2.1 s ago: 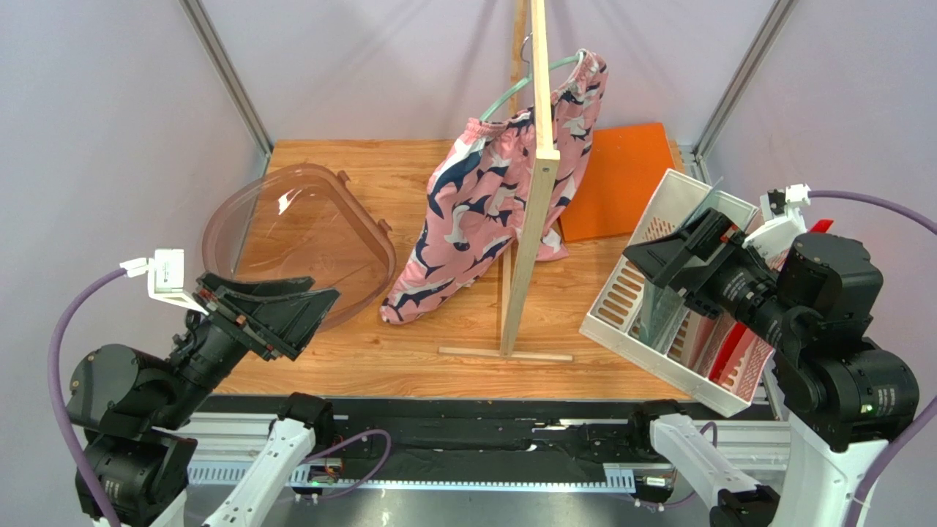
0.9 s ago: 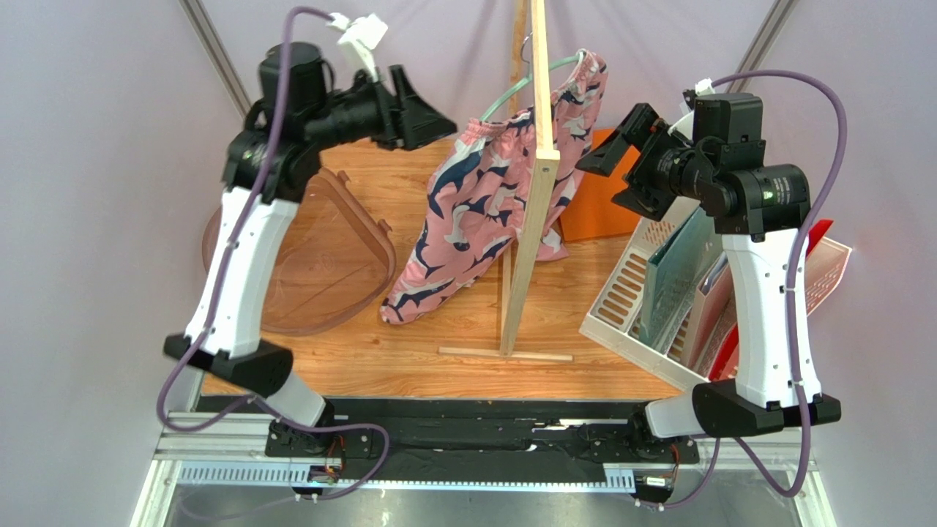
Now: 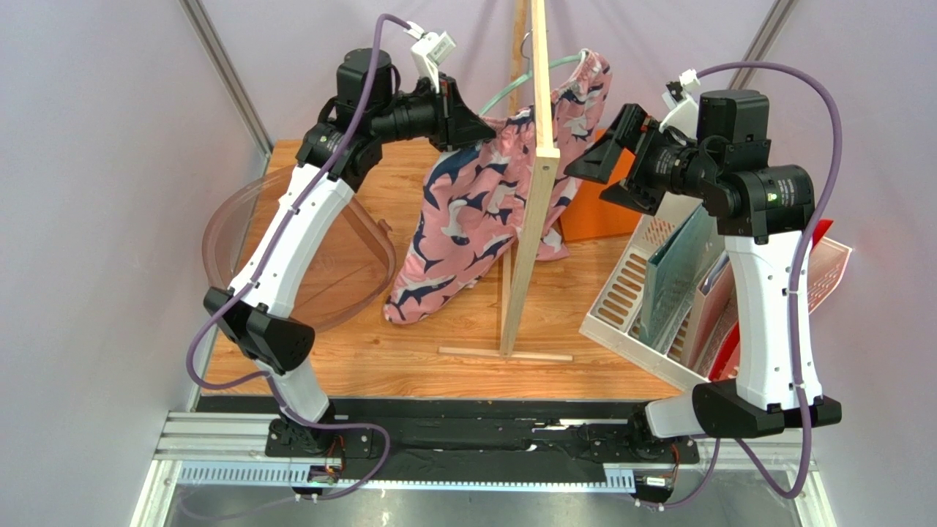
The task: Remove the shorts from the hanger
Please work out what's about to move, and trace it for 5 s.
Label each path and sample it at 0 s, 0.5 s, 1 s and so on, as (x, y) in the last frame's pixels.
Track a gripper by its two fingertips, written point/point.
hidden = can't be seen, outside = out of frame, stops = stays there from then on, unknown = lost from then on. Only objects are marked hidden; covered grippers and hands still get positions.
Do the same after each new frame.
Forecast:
pink shark-print shorts: (495, 198) (494, 194) (507, 187) (500, 182) (470, 231) (461, 280) (461, 285) (458, 285) (468, 289) (474, 291) (475, 294)
mint green hanger: (526, 108) (528, 96) (536, 73) (511, 64) (479, 123) (501, 201) (505, 212) (506, 212) (517, 216) (524, 219) (525, 221)
robot's left gripper: (492, 131)/(494, 132) (497, 115)/(498, 115) (502, 86)/(502, 83) (473, 76)/(472, 73) (448, 151)/(449, 149) (470, 216)/(471, 214) (477, 218)/(478, 217) (478, 219)/(480, 217) (432, 209)/(452, 209) (462, 203)/(477, 204) (469, 207)/(483, 208)
robot's right gripper: (568, 169)/(602, 192) (568, 163)/(602, 185) (571, 162)/(605, 184) (572, 166)/(606, 188) (554, 183)/(587, 192) (522, 174)/(546, 173) (500, 173)/(515, 171) (503, 175)/(503, 175) (529, 180)/(529, 180) stops

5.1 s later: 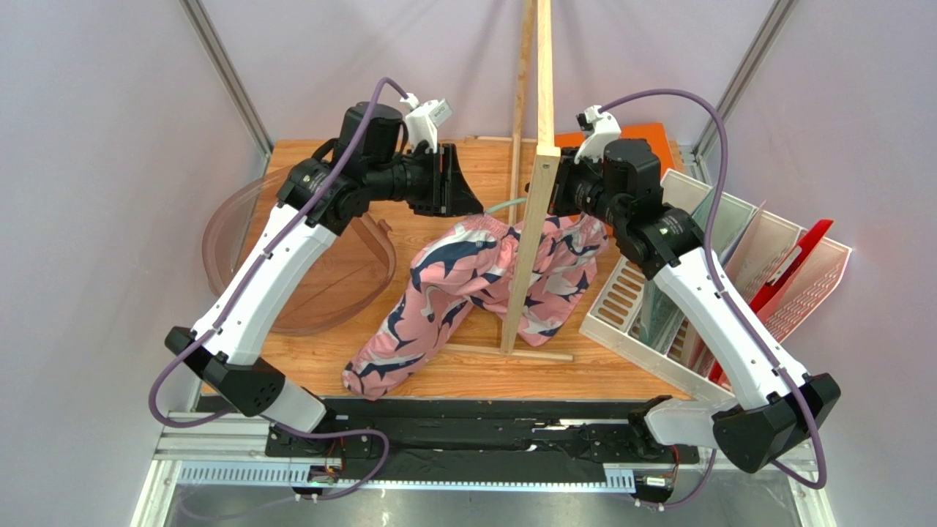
pink shark-print shorts: (476, 294) (475, 295) (473, 293) (476, 292) (482, 290) (488, 299) (483, 304) (476, 289) (474, 285) (445, 262) (348, 200)
mint green hanger: (526, 221) (525, 221) (524, 220) (526, 219) (525, 207) (509, 198) (499, 192) (516, 190) (527, 203) (544, 194) (561, 197)
wooden clothes rack: (530, 179) (530, 179) (530, 179) (530, 179) (530, 179) (530, 179) (530, 179) (545, 180) (570, 181) (569, 181) (562, 181)
robot's left gripper: (471, 208)/(483, 209) (481, 213)/(481, 213) (472, 207)/(482, 208) (474, 206)/(476, 206) (440, 204)/(440, 204) (423, 245)/(423, 245) (465, 235)/(465, 235) (385, 204)/(385, 204) (402, 222)/(402, 222) (390, 159)/(390, 159) (281, 27)/(281, 27)
robot's right gripper: (531, 187)/(531, 187) (530, 186)/(530, 186) (530, 186)/(530, 186) (531, 186)/(531, 186) (554, 181)/(554, 181) (569, 170)/(569, 170) (515, 156)/(515, 156) (553, 130)/(553, 130) (515, 141)/(515, 141) (552, 127)/(552, 127) (568, 149)/(568, 149)

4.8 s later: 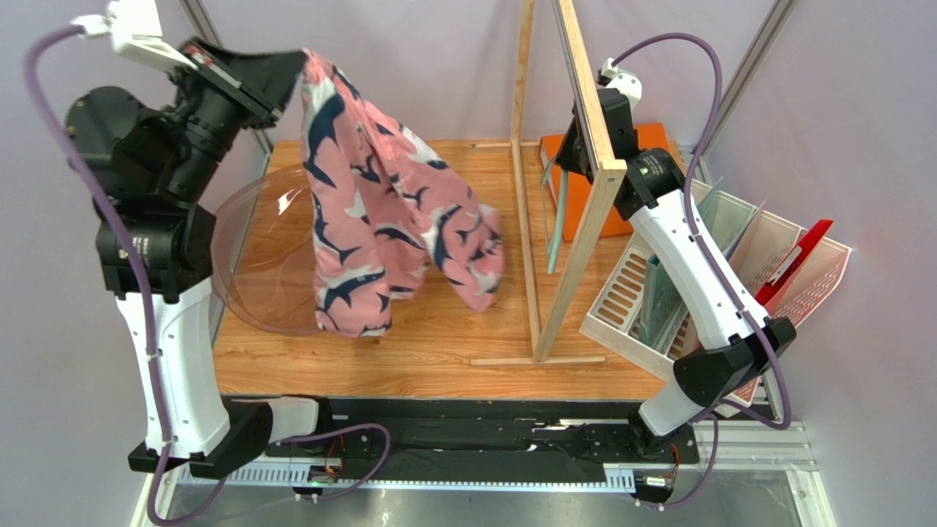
pink shark-print shorts: (385, 209) (263, 178) (294, 210) (298, 193) (301, 244) (307, 260) stops
mint green hanger: (561, 196) (561, 199) (557, 201) (556, 201) (557, 199) (561, 196) (541, 198) (540, 204) (536, 206) (527, 211) (511, 208)
wooden clothes rack: (562, 181) (562, 181) (562, 181) (562, 181) (561, 181) (554, 180) (536, 183) stops
robot's left gripper: (299, 51)/(299, 51) outside (234, 34)/(234, 34) (202, 80)/(202, 80) (217, 189)/(252, 153) (446, 137)/(472, 137) (510, 180)/(527, 193) (533, 219)/(550, 234) (522, 221)/(541, 234) (523, 231)/(523, 231) (499, 233)/(499, 233)
robot's right gripper: (567, 148)/(567, 148) (567, 155)/(567, 155) (565, 157)/(565, 157) (565, 157)/(565, 157) (565, 156)/(565, 156) (578, 148)/(578, 148) (577, 170)/(577, 170) (576, 175)/(576, 175) (572, 176)/(572, 176) (571, 185)/(583, 192) (565, 186)/(609, 208)

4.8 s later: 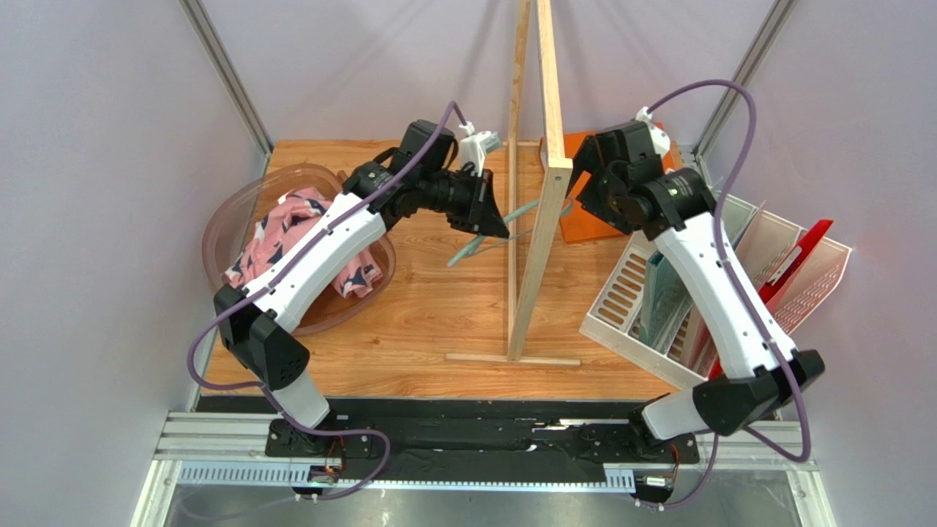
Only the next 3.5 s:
mint green hanger: (520, 217) (490, 187) (492, 118) (504, 101) (521, 113) (523, 128) (516, 126) (518, 133)
robot's left gripper: (507, 235)/(507, 235) (467, 208)/(467, 208) (448, 135)/(448, 135) (454, 124)/(454, 124) (474, 131)/(474, 131) (478, 148)/(478, 147) (424, 181)/(451, 178) (369, 278)/(392, 309)
robot's right gripper: (561, 190)/(603, 214) (590, 192)/(636, 215) (594, 201)/(640, 223) (595, 199)/(640, 221) (600, 199)/(646, 222) (597, 202)/(642, 225) (592, 226)/(634, 243) (605, 272)/(642, 281)

